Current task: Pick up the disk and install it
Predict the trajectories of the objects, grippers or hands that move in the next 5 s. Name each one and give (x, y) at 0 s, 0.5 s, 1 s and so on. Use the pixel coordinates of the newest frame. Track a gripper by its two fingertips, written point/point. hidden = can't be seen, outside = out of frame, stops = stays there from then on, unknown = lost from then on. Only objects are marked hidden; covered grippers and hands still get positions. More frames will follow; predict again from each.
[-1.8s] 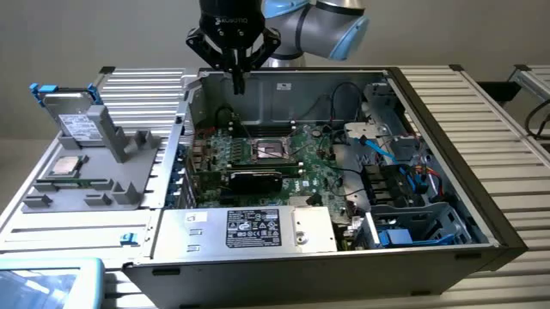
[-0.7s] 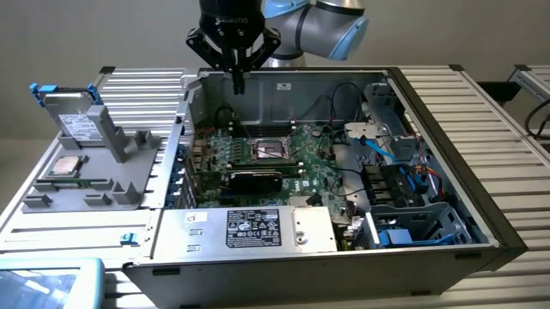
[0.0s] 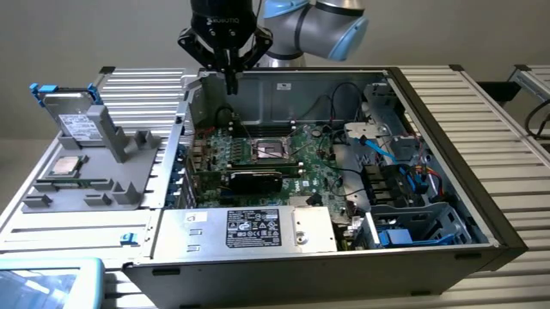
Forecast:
gripper: (233, 92)/(233, 92) (219, 93)/(219, 93) (205, 93)/(204, 93) (190, 94)/(190, 94) (176, 94)/(175, 94) (161, 95)/(161, 95) (147, 96)/(146, 96) (134, 95)/(133, 95) (129, 91)/(129, 91) (128, 88)/(127, 88) (124, 87)/(123, 87)

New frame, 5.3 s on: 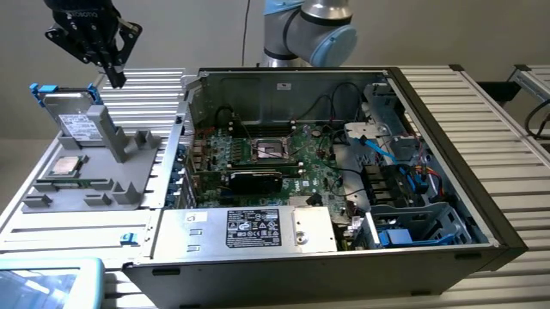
gripper: (122, 87)/(122, 87) (119, 87)/(118, 87) (114, 87)/(113, 87) (104, 87)/(103, 87) (91, 87)/(90, 87) (77, 87)/(77, 87) (70, 84)/(70, 84) (67, 80)/(67, 80) (63, 76)/(63, 76) (56, 74)/(55, 74) (53, 71)/(52, 71)

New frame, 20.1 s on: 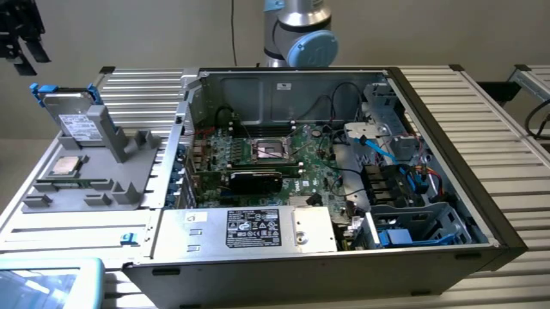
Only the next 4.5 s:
gripper: (46, 67)/(33, 79) (48, 71)/(36, 83) (51, 75)/(38, 88) (53, 78)/(39, 93) (55, 83)/(42, 98) (58, 87)/(45, 102) (62, 92)/(49, 107) (63, 97)/(50, 112) (66, 100)/(53, 116) (66, 101)/(54, 116)

